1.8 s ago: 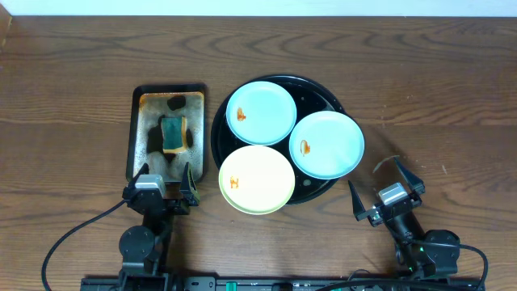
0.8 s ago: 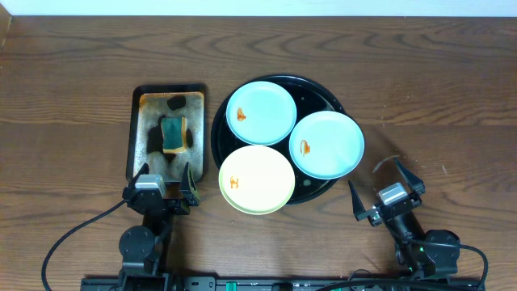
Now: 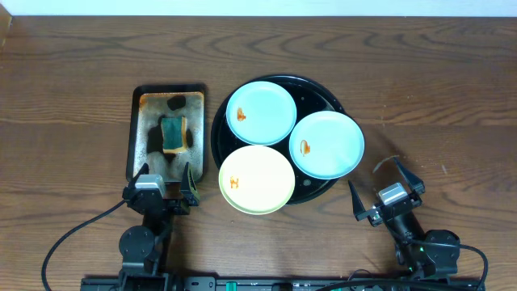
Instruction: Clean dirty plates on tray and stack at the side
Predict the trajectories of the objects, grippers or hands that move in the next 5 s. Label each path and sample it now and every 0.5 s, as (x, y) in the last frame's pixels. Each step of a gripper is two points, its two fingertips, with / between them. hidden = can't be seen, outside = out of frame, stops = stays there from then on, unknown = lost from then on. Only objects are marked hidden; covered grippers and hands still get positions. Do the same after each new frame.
robot's left gripper: (148, 165)/(187, 164) (148, 165)/(187, 164) (148, 165)/(187, 164) (148, 165)/(187, 164) (161, 164)/(199, 168) (154, 142)/(196, 141) (158, 149)/(199, 150) (144, 147)/(182, 134) (158, 140)/(180, 137) (172, 141)/(174, 141) (157, 134)/(177, 132)
robot's right gripper: (350, 181)/(391, 160) (350, 181)/(391, 160) (350, 181)/(391, 160) (350, 181)/(391, 160) (346, 183)/(386, 158) (346, 160)/(383, 138) (338, 136)/(369, 120) (327, 148)/(363, 140) stops

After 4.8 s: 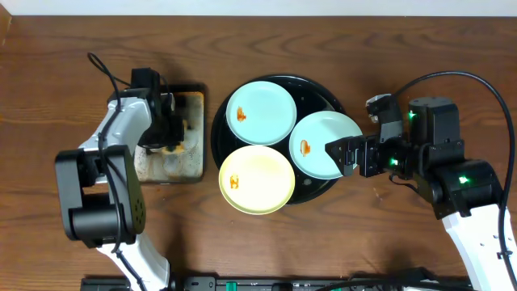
green and yellow sponge: (173, 135) (173, 136) (172, 137) (171, 138) (170, 137) (168, 136) (160, 123) (172, 129) (221, 107) (233, 109) (245, 111)
robot's left gripper: (167, 142)/(177, 141) (157, 123)/(177, 121) (172, 134)/(173, 133) (155, 129)/(177, 127) (159, 140)/(174, 139) (166, 140)/(168, 140) (155, 126)/(157, 126) (168, 130)/(170, 130) (216, 110)/(217, 110) (237, 104)/(239, 104) (248, 106)/(251, 106)
robot's right gripper: (327, 147)/(362, 140) (327, 147)/(362, 140) (327, 147)/(362, 141) (327, 148)/(362, 141) (327, 149)/(362, 142) (327, 149)/(362, 142) (328, 145)/(364, 137) (306, 102)/(337, 97) (279, 113)/(299, 110) (287, 115)/(295, 114) (288, 115)/(296, 114)

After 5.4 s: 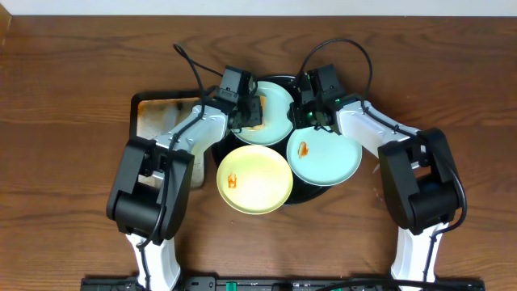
green and yellow sponge: (254, 112) (246, 114) (253, 119) (251, 119) (251, 122) (251, 124) (251, 127) (250, 131) stops
yellow plate: (254, 179) (254, 179) (257, 181) (259, 184) (261, 185) (262, 187) stops
robot's left gripper: (250, 113)/(253, 113) (234, 109)/(237, 109) (235, 114)/(238, 114) (233, 112)/(238, 112) (238, 112)/(243, 112) (233, 110)/(250, 113) (235, 111)/(250, 114) (232, 121)/(251, 122) (233, 124)/(253, 120) (229, 122)/(251, 114) (232, 128)/(250, 118)
robot's right gripper: (289, 115)/(296, 114) (290, 118)/(296, 117) (297, 114)/(297, 114) (320, 92)/(320, 92) (291, 113)/(310, 108) (292, 113)/(295, 112) stops

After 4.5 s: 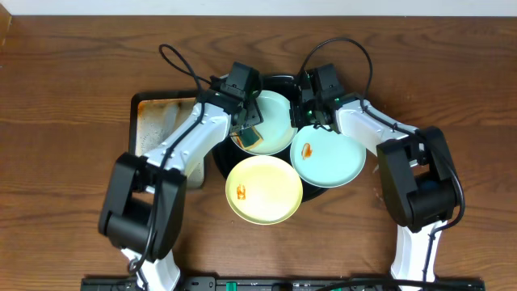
green and yellow sponge: (247, 134) (248, 134) (251, 133) (245, 128) (231, 125) (223, 124) (222, 124) (222, 123) (227, 117) (244, 106) (258, 118)
light blue plate: (263, 123) (263, 123) (263, 123) (264, 122) (276, 113) (288, 102) (296, 92) (300, 95) (294, 113) (286, 116) (289, 119)
robot's left gripper: (229, 122)/(251, 114) (232, 128)/(250, 118) (243, 131)/(249, 128) (242, 128)/(244, 128) (219, 118)/(221, 118) (219, 118)/(221, 118) (218, 118)/(221, 118) (219, 118)/(221, 118) (221, 114)/(224, 114) (252, 106)/(255, 106) (266, 122)/(268, 122)
robot's right gripper: (293, 113)/(293, 113) (293, 113)/(293, 113) (293, 114)/(293, 114) (293, 114)/(293, 114) (305, 111)/(305, 111) (318, 82)/(318, 82) (315, 64)/(315, 64) (318, 72)/(318, 72) (320, 92)/(320, 92) (312, 98)/(312, 98) (314, 97)/(314, 97)

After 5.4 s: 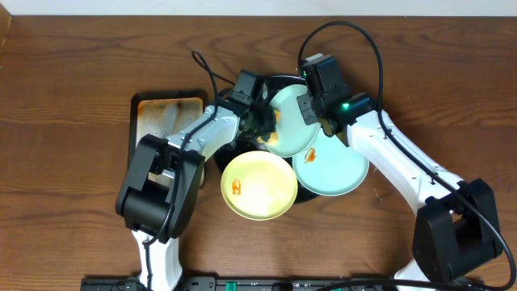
green and yellow sponge: (269, 127) (275, 127) (268, 128) (250, 123) (250, 123) (250, 123) (251, 122) (249, 121) stops
light blue plate: (292, 120) (294, 120) (289, 121) (277, 121) (277, 121) (274, 121) (279, 110) (290, 97) (303, 91) (313, 89) (315, 87)
robot's left gripper: (269, 126)/(271, 125) (271, 130)/(274, 129) (263, 126)/(266, 125) (244, 119)/(249, 118) (244, 119)/(249, 118) (244, 119)/(249, 118) (244, 118)/(249, 118) (238, 120)/(247, 118) (237, 120)/(248, 119) (234, 121)/(252, 118) (229, 115)/(251, 110)
robot's right gripper: (316, 97)/(316, 97) (318, 96)/(318, 96) (319, 97)/(319, 97) (316, 99)/(317, 99) (307, 111)/(324, 109) (300, 115)/(307, 116) (309, 102)/(309, 102) (330, 77)/(330, 77) (328, 71)/(328, 71) (335, 67)/(335, 67) (333, 64)/(333, 64)

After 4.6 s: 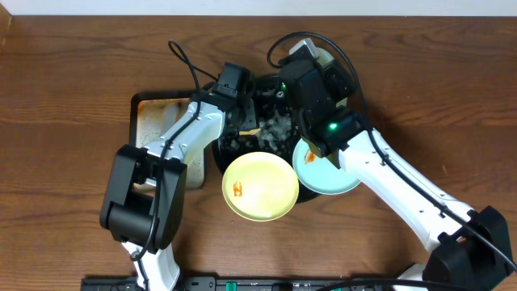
green and yellow sponge: (248, 121) (248, 118) (251, 120) (250, 124) (247, 127) (251, 125) (267, 109) (280, 116) (280, 123) (269, 121) (267, 120)
light blue plate: (315, 89) (314, 88) (310, 94) (309, 95) (309, 95) (309, 95) (310, 99) (310, 100) (306, 101) (300, 104) (298, 105)
robot's left gripper: (234, 121)/(253, 118) (230, 114)/(252, 109) (245, 115)/(264, 113) (243, 119)/(260, 117) (234, 122)/(253, 118) (243, 123)/(245, 123) (267, 108)/(268, 107) (289, 113)/(291, 112) (283, 120)/(285, 119) (260, 116)/(262, 115) (266, 118)/(268, 117)
robot's right gripper: (336, 65)/(336, 65) (332, 67)/(332, 67) (328, 71)/(328, 71) (328, 71)/(328, 71) (328, 71)/(328, 71) (327, 71)/(327, 71) (330, 78)/(330, 78) (326, 76)/(326, 76) (318, 78)/(318, 78) stops

